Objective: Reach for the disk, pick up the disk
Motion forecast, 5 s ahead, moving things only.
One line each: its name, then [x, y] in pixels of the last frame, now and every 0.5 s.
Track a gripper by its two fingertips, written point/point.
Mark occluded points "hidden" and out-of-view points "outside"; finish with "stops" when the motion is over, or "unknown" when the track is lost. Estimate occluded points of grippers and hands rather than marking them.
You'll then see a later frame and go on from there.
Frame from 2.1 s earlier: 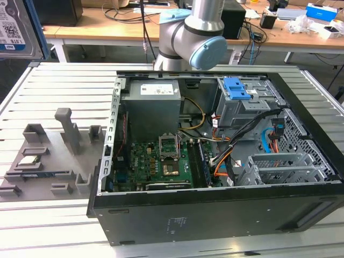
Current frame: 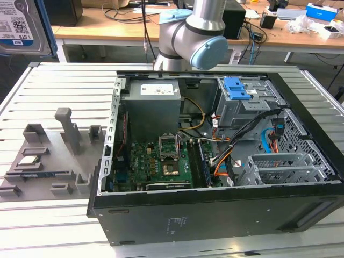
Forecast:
hard disk in blue caddy: [13, 10] [19, 11] [26, 11] [32, 11] [38, 13] [45, 14] [51, 16] [57, 17] [61, 19] [64, 20] [67, 23]
black robot gripper: outside outside outside outside outside outside outside [34, 3]/[39, 1] [38, 4]/[42, 2] [42, 6]/[46, 3] [45, 9]/[49, 6]

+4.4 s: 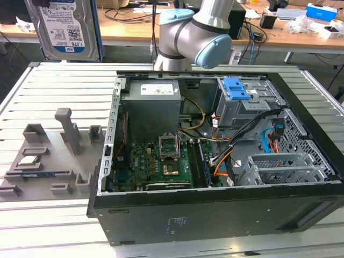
hard disk in blue caddy: [63, 20] [67, 22] [70, 25] [73, 28] [77, 30] [84, 32] [93, 35] [99, 38] [105, 40] [111, 42] [116, 44]
black robot gripper: [41, 6]/[45, 3] [44, 9]/[48, 5] [48, 12]/[52, 8] [51, 14]/[55, 11] [57, 18]/[60, 14] [65, 21]/[68, 17] [75, 25]/[78, 21] [83, 29]/[85, 25] [89, 32]/[91, 27] [95, 34]/[97, 30] [101, 37]/[103, 32]

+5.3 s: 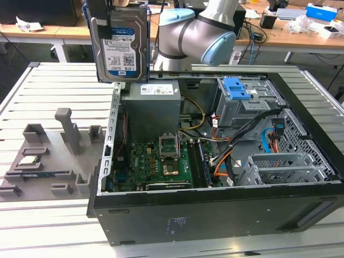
hard disk in blue caddy: [120, 46] [123, 47] [127, 48] [131, 50] [137, 51] [147, 52] [154, 52] [159, 52] [164, 53] [169, 53] [174, 53]
black robot gripper: [105, 38]/[106, 34] [109, 40]/[110, 35] [112, 41]/[114, 37] [117, 43]/[118, 39] [123, 45]/[124, 41] [133, 46]/[134, 42] [142, 46]/[142, 42] [147, 47]/[147, 42] [152, 47]/[152, 42] [157, 47]/[157, 42] [163, 47]/[163, 42]

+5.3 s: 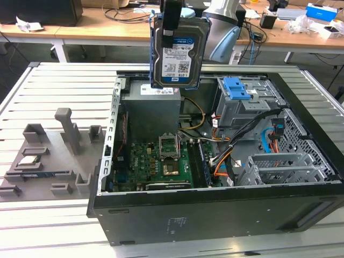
hard disk in blue caddy: [178, 53] [184, 53] [188, 53] [190, 53] [191, 54] [192, 57] [192, 59] [193, 61] [194, 63] [195, 65] [197, 68]
black robot gripper: [167, 47]/[167, 42] [173, 47]/[173, 43] [177, 47]/[177, 43] [179, 47]/[179, 43] [180, 49]/[180, 44] [181, 51]/[180, 46] [182, 53]/[181, 48] [183, 55]/[182, 50] [184, 58]/[183, 53] [184, 59]/[183, 55] [185, 63]/[184, 58]

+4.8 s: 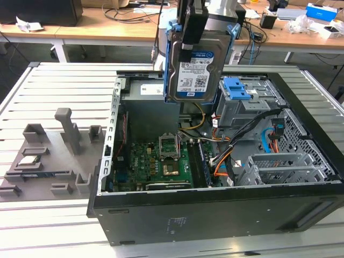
hard disk in blue caddy: [196, 67] [198, 70] [199, 74] [200, 76] [202, 78] [203, 80] [204, 82] [204, 84] [205, 86] [206, 89] [207, 92]
black robot gripper: [185, 61]/[184, 56] [186, 64]/[185, 60] [187, 69]/[186, 63] [188, 71]/[187, 66] [189, 73]/[188, 68] [190, 76]/[189, 70] [190, 78]/[189, 72] [191, 80]/[190, 74] [192, 83]/[190, 77] [193, 86]/[191, 80] [193, 89]/[192, 83]

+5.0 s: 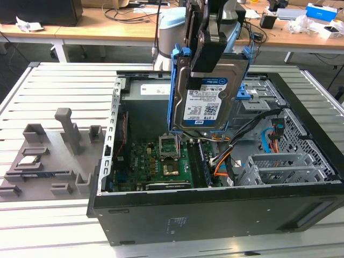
hard disk in blue caddy: [207, 92] [208, 95] [209, 97] [210, 100] [211, 102] [212, 105] [213, 108] [214, 111] [215, 114] [217, 118] [218, 123]
black robot gripper: [193, 89]/[192, 83] [194, 92]/[193, 85] [195, 95]/[193, 88] [196, 97]/[194, 91] [196, 100]/[195, 94] [197, 103]/[195, 96] [198, 106]/[196, 99] [198, 109]/[197, 102] [199, 113]/[198, 106] [201, 118]/[199, 110] [202, 123]/[199, 114]

